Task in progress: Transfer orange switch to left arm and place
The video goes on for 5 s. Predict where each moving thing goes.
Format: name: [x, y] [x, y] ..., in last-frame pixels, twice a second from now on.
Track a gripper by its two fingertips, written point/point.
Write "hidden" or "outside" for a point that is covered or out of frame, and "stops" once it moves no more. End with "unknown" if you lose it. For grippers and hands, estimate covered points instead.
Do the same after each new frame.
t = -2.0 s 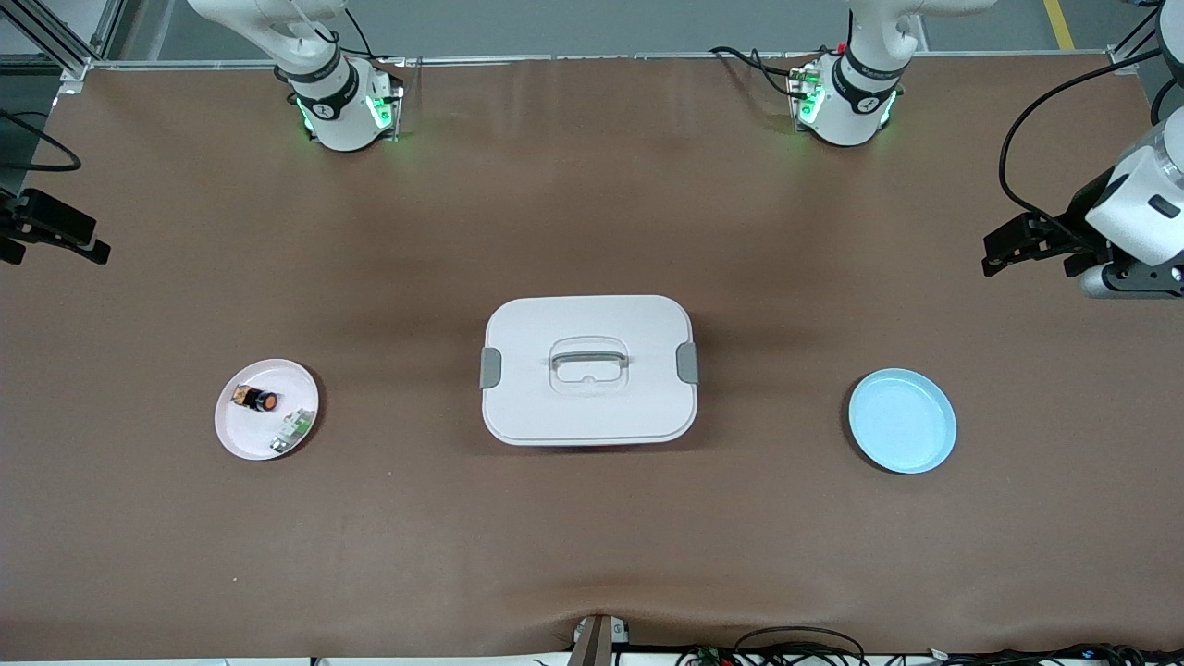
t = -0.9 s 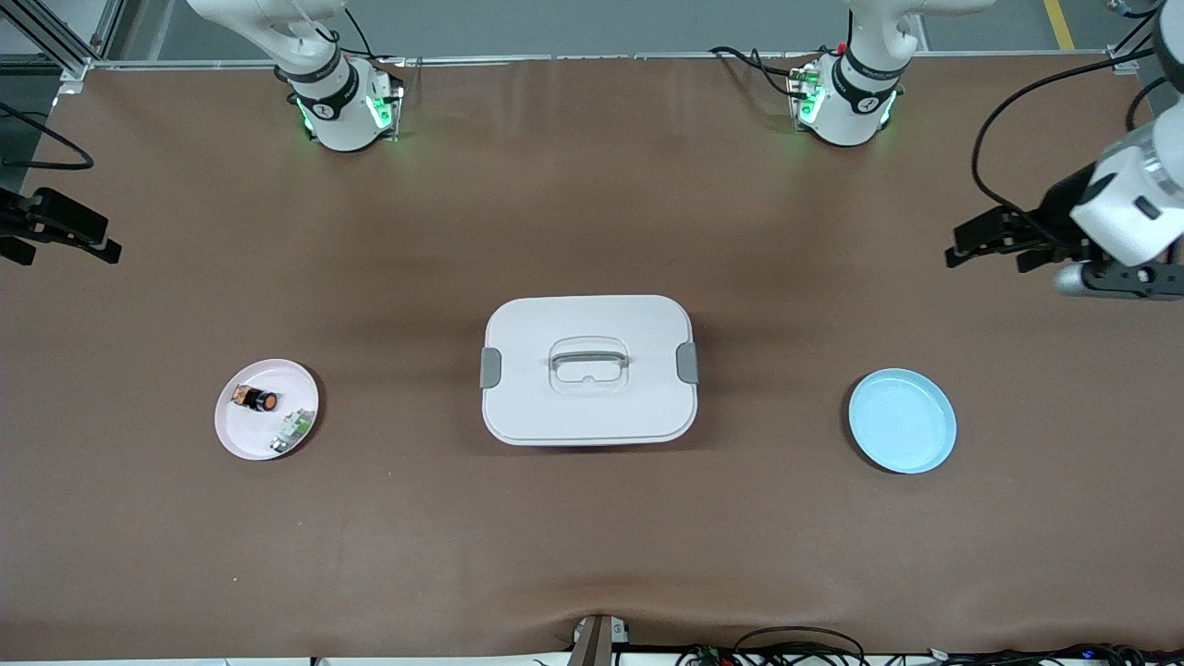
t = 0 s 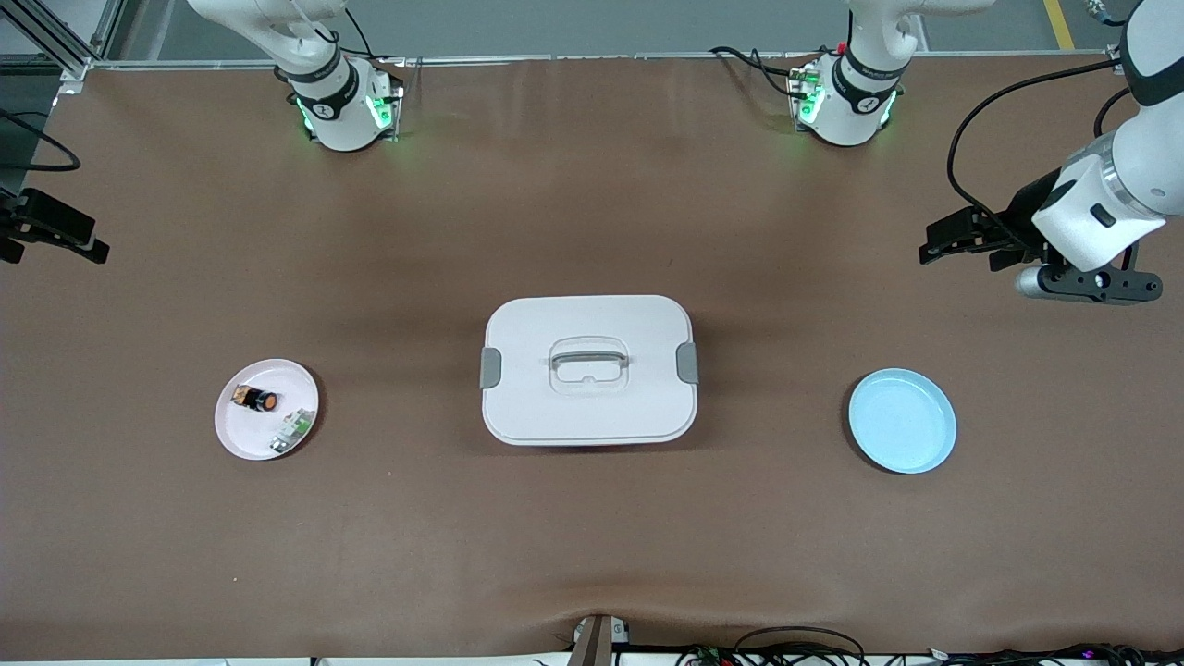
robot's left gripper: [923, 257]/[987, 264] [922, 260]/[986, 266] [921, 261]/[984, 267] [921, 261]/[984, 268] [922, 262]/[985, 268] [930, 264]/[993, 269] [938, 265]/[1001, 269] [942, 266]/[1005, 269] [945, 266]/[1008, 270] [952, 267]/[1017, 270] [955, 267]/[1020, 270]
robot's right gripper: [24, 255]/[103, 256] [13, 271]/[90, 274] [58, 329]/[123, 337] [114, 375]/[172, 381] [183, 385]/[229, 394] [214, 386]/[257, 395] [223, 388]/[266, 397] [227, 391]/[269, 400] [228, 393]/[270, 402] [242, 395]/[273, 403] [250, 372]/[280, 382]

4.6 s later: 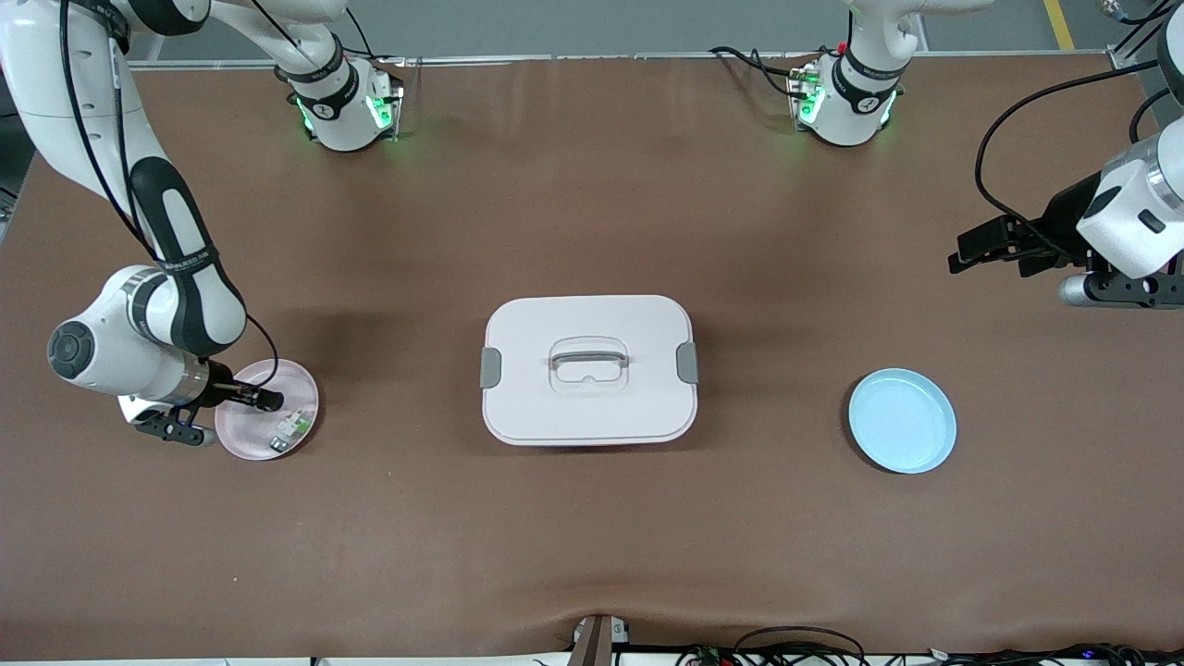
orange and black switch: [261, 398] [266, 374] [297, 362] [366, 349] [457, 324] [545, 290] [633, 256] [656, 255] [674, 258] [687, 259] [689, 259]
robot's left gripper: [953, 267]/[1017, 270] [955, 267]/[1020, 270] [956, 267]/[1021, 270] [945, 266]/[1009, 271] [889, 254]/[930, 266] [837, 272]/[863, 282] [761, 272]/[792, 276] [712, 263]/[746, 263] [679, 258]/[716, 257] [667, 253]/[705, 252] [663, 251]/[687, 251]
robot's right gripper: [245, 394]/[275, 401] [248, 363]/[276, 377] [277, 339]/[291, 375] [358, 321]/[368, 369] [454, 302]/[462, 354] [543, 259]/[550, 315] [634, 226]/[640, 280] [668, 235]/[669, 288] [689, 233]/[689, 286] stops

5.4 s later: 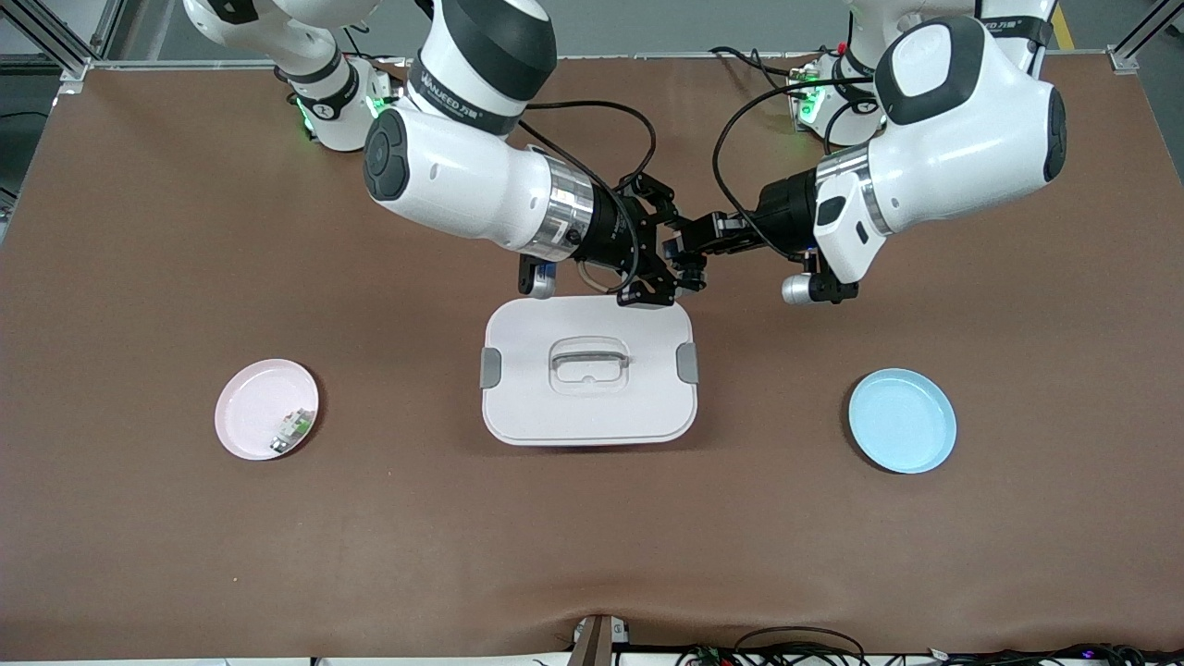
orange and black switch: [690, 259] [692, 261] [710, 258] [793, 265] [930, 305] [980, 353] [981, 393] [964, 404] [934, 411] [916, 419] [908, 423]
robot's left gripper: [664, 251]/[681, 251] [664, 251]/[680, 251] [678, 249]/[693, 249] [768, 249]/[785, 249] [904, 299]/[922, 293] [956, 356]/[968, 342] [958, 399]/[965, 382] [943, 414]/[947, 397] [914, 417]/[914, 399] [896, 423]/[896, 405] [893, 429]/[893, 412]
robot's right gripper: [694, 232]/[694, 286] [693, 229]/[693, 290] [690, 223]/[689, 297] [624, 224]/[653, 284] [453, 257]/[507, 287] [311, 304]/[378, 312] [175, 332]/[251, 329] [120, 343]/[196, 343] [88, 337]/[158, 343] [74, 332]/[139, 343] [63, 314]/[129, 328]

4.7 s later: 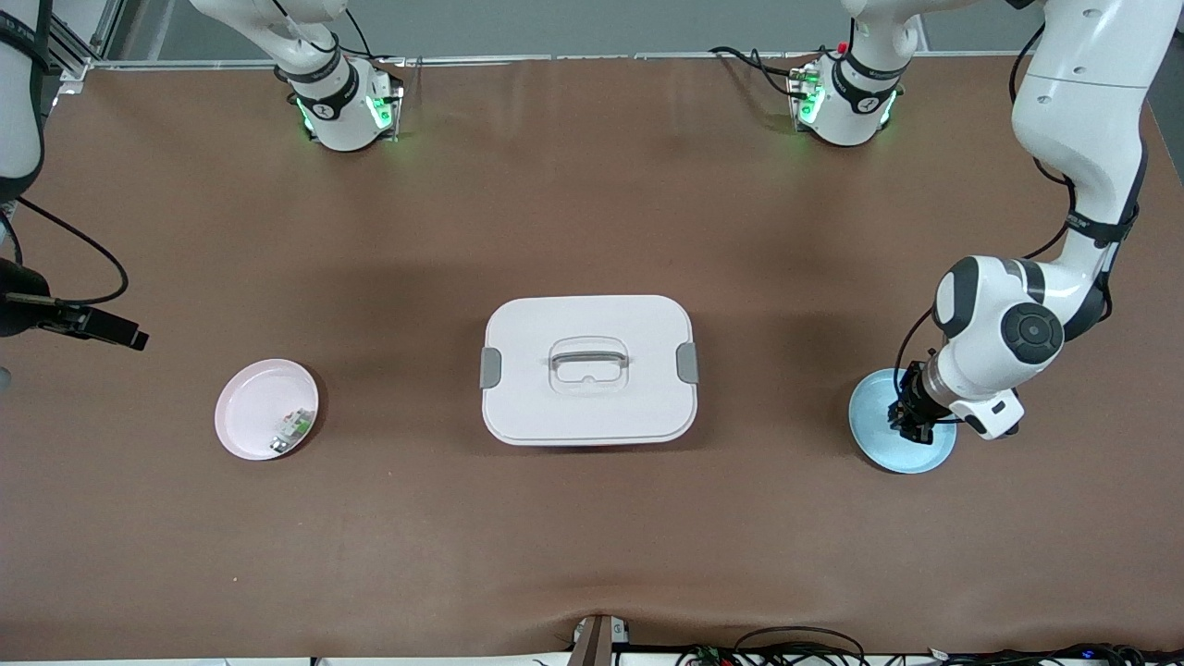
robot's left gripper: [896, 427]/[895, 410] [893, 430]/[892, 413] [895, 433]/[894, 412] [909, 455]/[908, 406] [915, 431]/[935, 388] [910, 385]/[956, 366] [956, 361]/[1009, 344] [985, 323]/[1049, 313] [997, 274]/[1065, 267] [1000, 242]/[1072, 238] [1011, 278]/[1085, 275]
robot's right gripper: [76, 328]/[140, 341] [66, 311]/[133, 324] [60, 314]/[131, 320] [9, 291]/[82, 302] [25, 273]/[93, 284] [61, 271]/[128, 277] [63, 267]/[132, 272] stops

